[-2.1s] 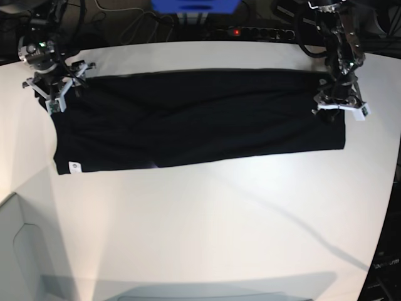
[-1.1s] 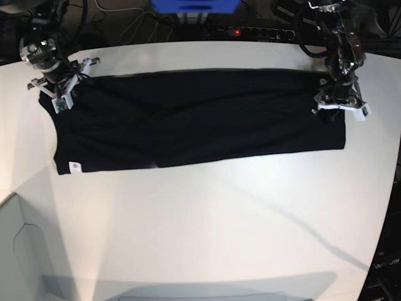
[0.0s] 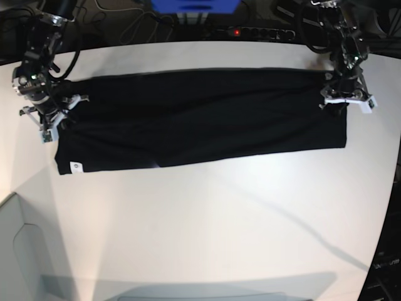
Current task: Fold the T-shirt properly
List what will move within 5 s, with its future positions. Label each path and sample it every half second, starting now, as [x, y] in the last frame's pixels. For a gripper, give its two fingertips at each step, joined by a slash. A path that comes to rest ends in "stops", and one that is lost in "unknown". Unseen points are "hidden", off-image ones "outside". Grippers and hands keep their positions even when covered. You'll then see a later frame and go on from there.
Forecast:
black T-shirt with sun print: [193, 119] [193, 119] [195, 119] [195, 119] [195, 119] [195, 119] [195, 119] [195, 119] [186, 119] [171, 120] [161, 121]
robot's left gripper: [341, 104]/[333, 110] [341, 101]/[333, 108] [342, 101]/[334, 107] [356, 102]/[343, 112] [353, 89]/[341, 104] [347, 89]/[335, 104] [351, 94]/[339, 108] [339, 101]/[336, 104] [325, 125]/[323, 126] [235, 122]/[232, 122] [195, 122]/[193, 122]
robot's right gripper: [68, 126]/[67, 126] [59, 136]/[43, 139] [101, 123]/[86, 127] stops

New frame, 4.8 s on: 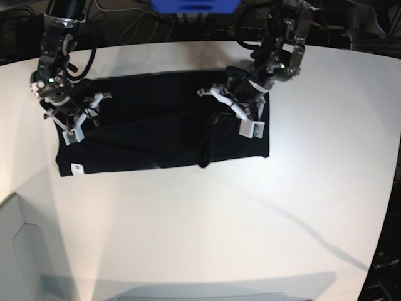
black T-shirt with sun print: [164, 121] [157, 122] [156, 122] [155, 122] [155, 122] [155, 122] [154, 123] [154, 126] [156, 127] [186, 126] [196, 124]
robot's left gripper: [208, 121]/[206, 121] [187, 125]/[185, 125] [175, 131]/[172, 130] [180, 136]/[167, 132] [295, 138]/[283, 140] [317, 130]/[305, 134] [309, 129]/[298, 133] [304, 122]/[293, 127] [265, 135]/[254, 139] [260, 139]/[250, 142] [264, 137]/[253, 141]
robot's right gripper: [101, 120]/[87, 125] [101, 121]/[86, 125] [101, 120]/[86, 124] [100, 120]/[86, 124] [82, 138]/[62, 142] [75, 133]/[57, 133] [72, 133]/[58, 132] [68, 131]/[66, 131] [80, 155]/[77, 156] [202, 144]/[199, 147] [232, 125]/[229, 127]

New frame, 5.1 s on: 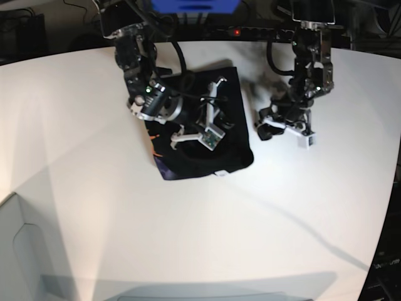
robot's left gripper: [273, 134]/[262, 138] [308, 132]/[297, 137] [324, 124]/[314, 130] [321, 115]/[311, 121] [322, 117]/[312, 123] [322, 119]/[312, 125] [323, 116]/[312, 121] [323, 116]/[312, 121] [330, 116]/[319, 122] [340, 119]/[330, 126] [350, 112]/[341, 121]
robot's right gripper: [230, 124]/[228, 127] [245, 99]/[236, 117] [225, 116]/[212, 134] [214, 123]/[201, 139] [234, 77]/[227, 97] [223, 85]/[216, 106] [235, 110]/[226, 130] [248, 53]/[245, 73] [223, 90]/[217, 111] [245, 75]/[238, 94] [256, 95]/[248, 116]

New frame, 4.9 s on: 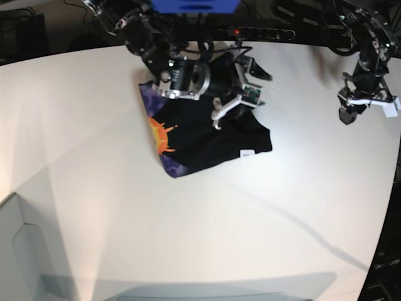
black T-shirt with sun print: [200, 119] [200, 119] [200, 119] [200, 119] [200, 119] [194, 122] [182, 127] [169, 131] [153, 128] [137, 124] [133, 122]
robot's left gripper: [353, 114]/[345, 122] [290, 117]/[277, 126] [267, 144]/[256, 154] [290, 161]/[277, 171] [267, 115]/[253, 123] [248, 117]/[233, 125] [222, 125]/[219, 126] [188, 157]/[184, 155] [133, 152]/[133, 147] [123, 207]/[118, 181] [262, 209]/[239, 194]
robot's right gripper: [266, 78]/[260, 99] [191, 143]/[176, 160] [172, 148]/[156, 163] [165, 148]/[149, 163] [135, 167]/[115, 180] [133, 167]/[113, 180] [117, 169]/[97, 180] [65, 167]/[43, 171] [45, 136]/[25, 135] [51, 134]/[31, 133] [86, 117]/[66, 116]

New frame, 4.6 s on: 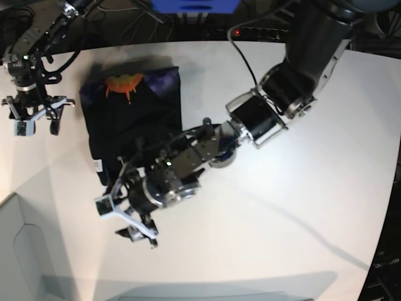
robot's left gripper: [123, 229]/[114, 201] [288, 190]/[265, 180] [294, 162]/[272, 158] [244, 162]/[224, 159] [199, 159]/[181, 155] [195, 178]/[177, 175] [240, 223]/[221, 220] [324, 154]/[307, 158] [329, 141]/[313, 146] [327, 137]/[309, 140] [320, 103]/[302, 106]
robot's right gripper: [56, 133]/[36, 132] [86, 111]/[66, 110] [85, 94]/[65, 94] [114, 107]/[93, 110] [128, 98]/[108, 101] [130, 94]/[111, 95] [124, 107]/[104, 110] [168, 129]/[162, 133] [188, 108]/[187, 109] [156, 128]/[155, 128] [105, 93]/[104, 93]

